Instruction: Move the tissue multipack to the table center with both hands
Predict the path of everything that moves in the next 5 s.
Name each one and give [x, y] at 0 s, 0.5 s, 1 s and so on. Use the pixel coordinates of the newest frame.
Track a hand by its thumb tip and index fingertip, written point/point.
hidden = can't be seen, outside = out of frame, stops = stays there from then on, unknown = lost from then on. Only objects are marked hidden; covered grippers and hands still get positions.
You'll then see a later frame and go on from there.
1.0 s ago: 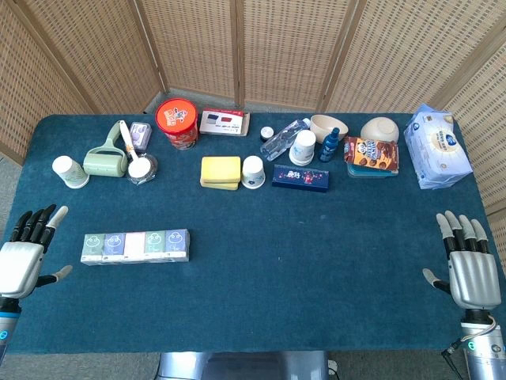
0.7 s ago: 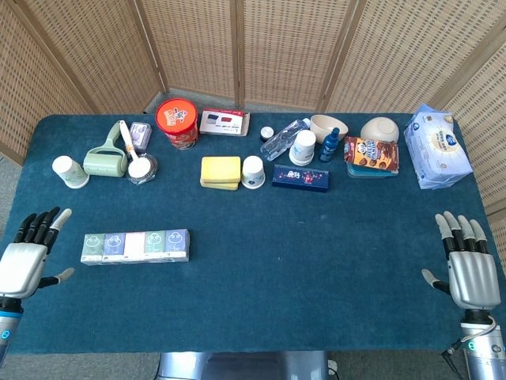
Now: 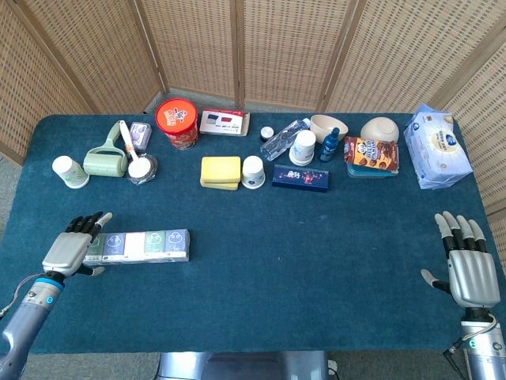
pastel tissue multipack: [135, 247] [139, 245] [170, 242] [218, 243] [259, 246] [280, 248] [292, 249] [297, 252] [297, 252] [303, 250] [308, 247]
left robot hand: [104, 268]/[111, 214] [107, 265]/[111, 231] [133, 258]/[143, 221] [180, 255]/[192, 218] [220, 256]/[232, 218] [241, 256]/[253, 218] [251, 259]/[263, 221] [259, 262]/[270, 224] [259, 263]/[271, 226] [243, 259]/[263, 206] [163, 240]/[176, 183]
right robot hand: [421, 270]/[436, 215] [420, 271]/[434, 215] [404, 276]/[410, 221] [371, 278]/[370, 220] [346, 275]/[340, 218] [336, 278]/[329, 220] [329, 277]/[323, 220] [324, 275]/[316, 218] [321, 274]/[313, 232] [327, 272]/[321, 234] [332, 271]/[326, 232]

